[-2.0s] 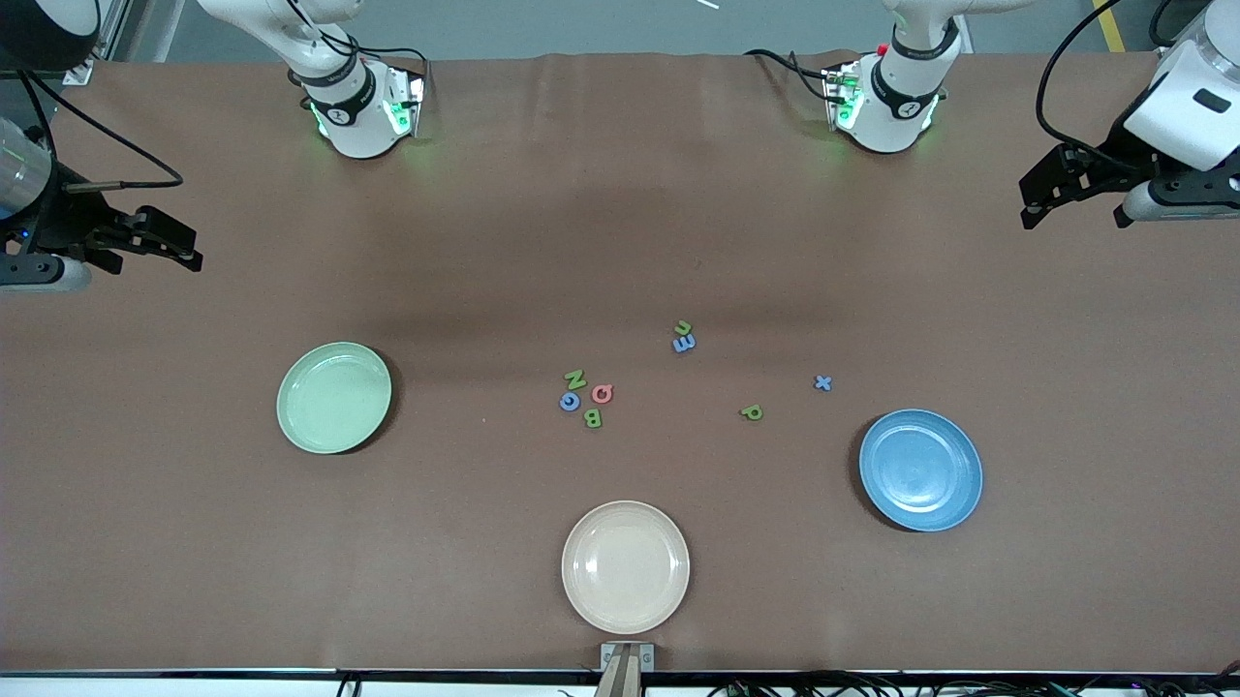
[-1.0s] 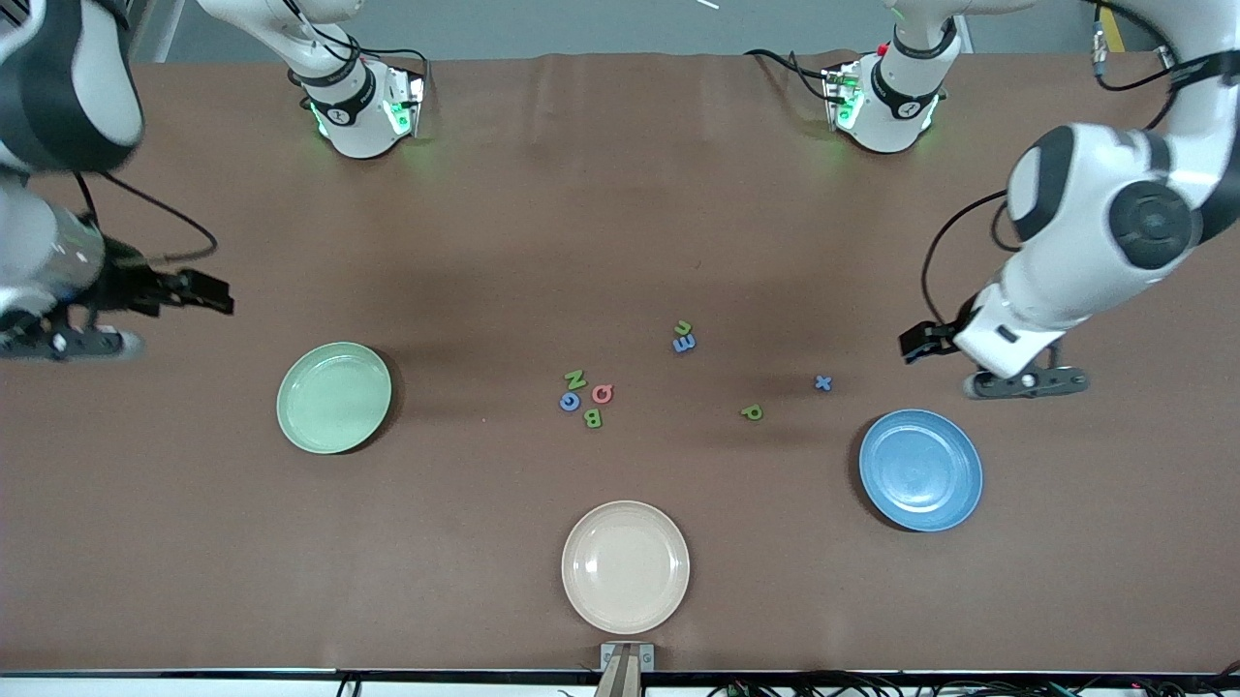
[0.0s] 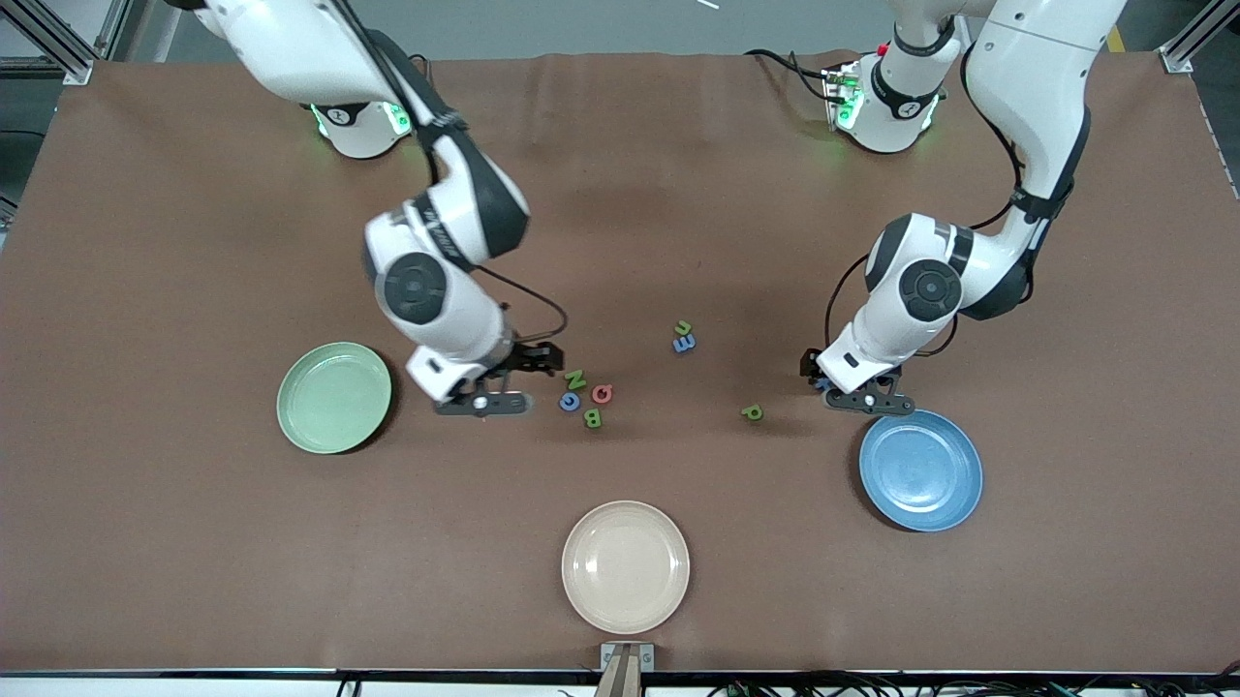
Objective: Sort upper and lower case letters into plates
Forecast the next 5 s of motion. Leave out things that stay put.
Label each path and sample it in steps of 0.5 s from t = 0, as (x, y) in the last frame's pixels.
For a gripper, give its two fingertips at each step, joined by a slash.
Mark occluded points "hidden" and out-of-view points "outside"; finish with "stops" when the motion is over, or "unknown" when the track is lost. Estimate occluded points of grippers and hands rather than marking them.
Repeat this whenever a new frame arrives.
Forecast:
green letter B: (593, 418) hidden hidden hidden hidden hidden hidden hidden hidden (341, 381) (341, 381)
blue letter x: (823, 383) hidden hidden hidden hidden hidden hidden hidden hidden (918, 459) (918, 459)
robot's left gripper: (811, 380)/(855, 385) (803, 381)/(838, 386) (804, 383)/(833, 387) (818, 394)/(833, 396) (894, 442)/(910, 445) (912, 457)/(948, 465) (848, 446)/(904, 451) (752, 422)/(802, 412) (727, 414)/(764, 401) (734, 415)/(766, 406) (741, 420)/(760, 414)
robot's right gripper: (495, 372)/(550, 369) (552, 397)/(603, 392) (570, 419)/(613, 413) (579, 419)/(612, 414) (584, 424)/(599, 422) (456, 443)/(472, 438) (323, 406)/(337, 399) (324, 390)/(351, 376) (400, 384)/(455, 378) (519, 392)/(569, 398) (544, 396)/(584, 401)

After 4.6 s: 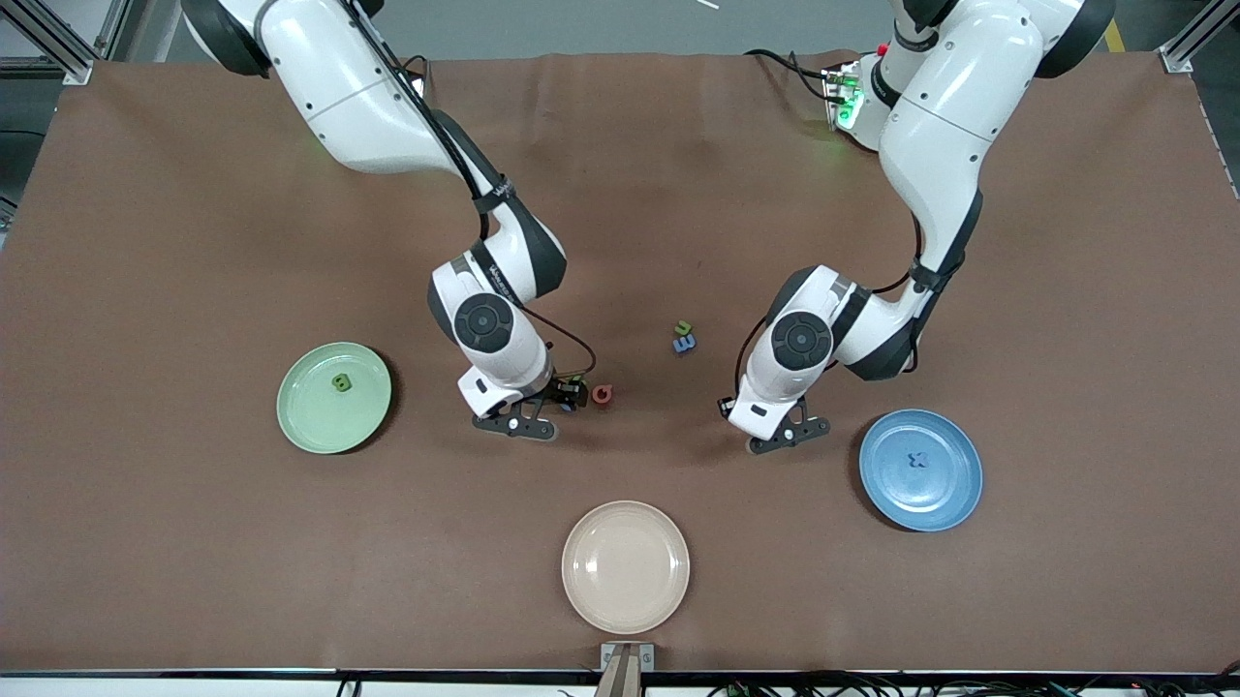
blue letter G: hidden hidden (568, 403) hidden hidden hidden (366, 385) stops
robot's left gripper: (737, 415)/(763, 407) (746, 428)/(765, 422) (847, 469)/(868, 466) (903, 470)/(930, 470) (841, 447)/(895, 444) (726, 396)/(775, 383) (683, 366)/(719, 350) (676, 361)/(709, 345) (667, 355)/(697, 341) (676, 358)/(694, 349) (776, 428)/(796, 421)
robot's right gripper: (529, 397)/(574, 403) (547, 395)/(585, 400) (552, 401)/(573, 403) (534, 415)/(553, 416) (395, 429)/(415, 427) (353, 390)/(373, 387) (340, 391)/(387, 384) (464, 373)/(516, 374) (549, 369)/(595, 368) (549, 382)/(588, 380) (552, 382)/(587, 379)

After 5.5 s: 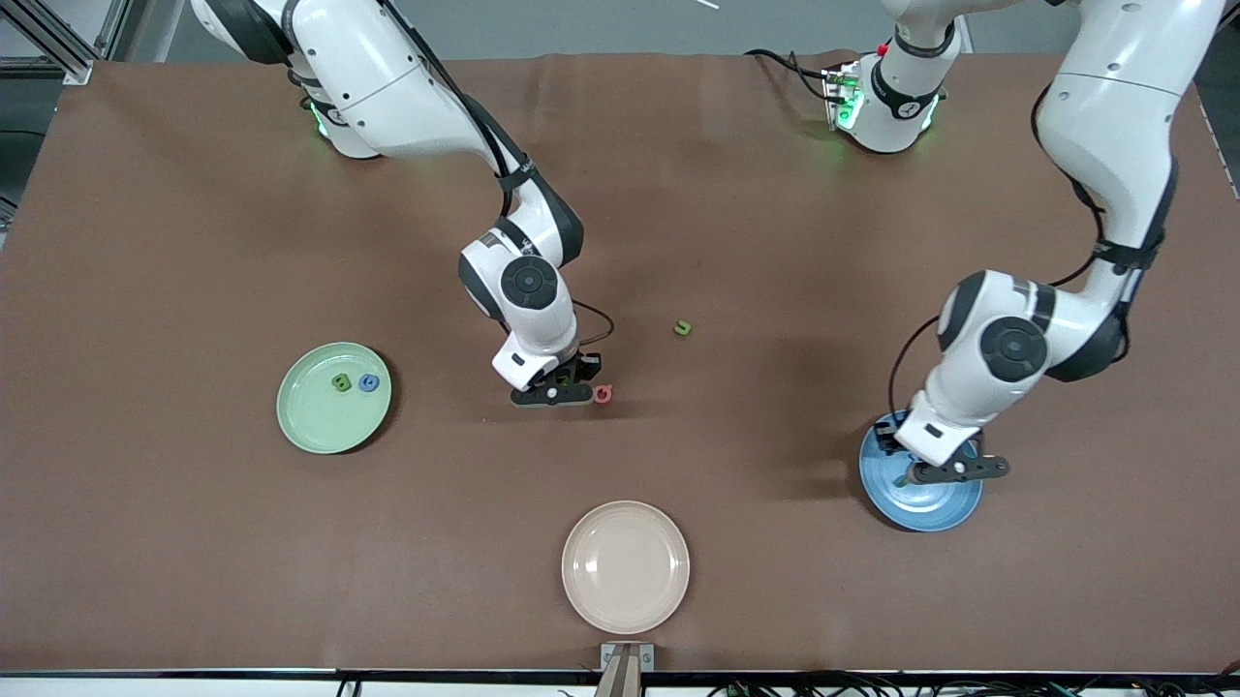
robot's left gripper: (888, 451)/(911, 449) (902, 449)/(941, 448) (826, 414)/(879, 406) (713, 363)/(757, 346) (680, 346)/(711, 322) (675, 341)/(700, 319) (679, 335)/(688, 327) (723, 379)/(735, 372) (835, 426)/(850, 423) (922, 447)/(938, 448) (936, 450)/(951, 452)
robot's right gripper: (557, 384)/(575, 383) (430, 419)/(450, 416) (344, 412)/(363, 408) (334, 409)/(371, 401) (434, 394)/(485, 395) (557, 376)/(605, 384) (575, 385)/(617, 393) (584, 394)/(603, 397) (519, 419)/(538, 421) (355, 417)/(376, 415) (317, 405)/(336, 401)

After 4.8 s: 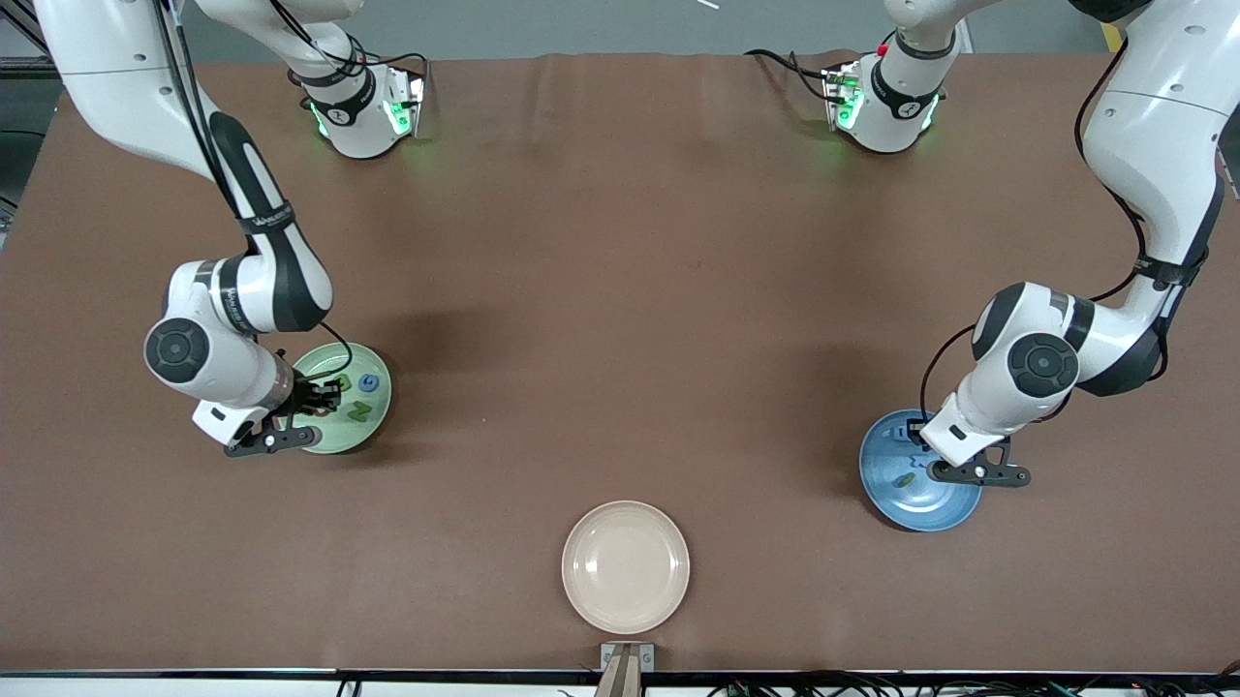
robot's left gripper: (927, 447)/(943, 448) (943, 453)/(966, 455) (927, 450)/(989, 457) (972, 413)/(1043, 410) (1012, 375)/(1092, 369) (1023, 322)/(1106, 314) (1039, 270)/(1124, 264) (1040, 256)/(1124, 250) (1032, 254)/(1116, 248) (1029, 244)/(1112, 239) (1034, 245)/(1118, 238)
robot's right gripper: (312, 410)/(332, 406) (324, 404)/(343, 400) (300, 414)/(348, 404) (259, 401)/(314, 393) (186, 344)/(249, 340) (133, 338)/(205, 335) (134, 335)/(207, 332) (127, 298)/(201, 296) (123, 274)/(198, 271) (115, 251)/(191, 247) (115, 254)/(190, 250)

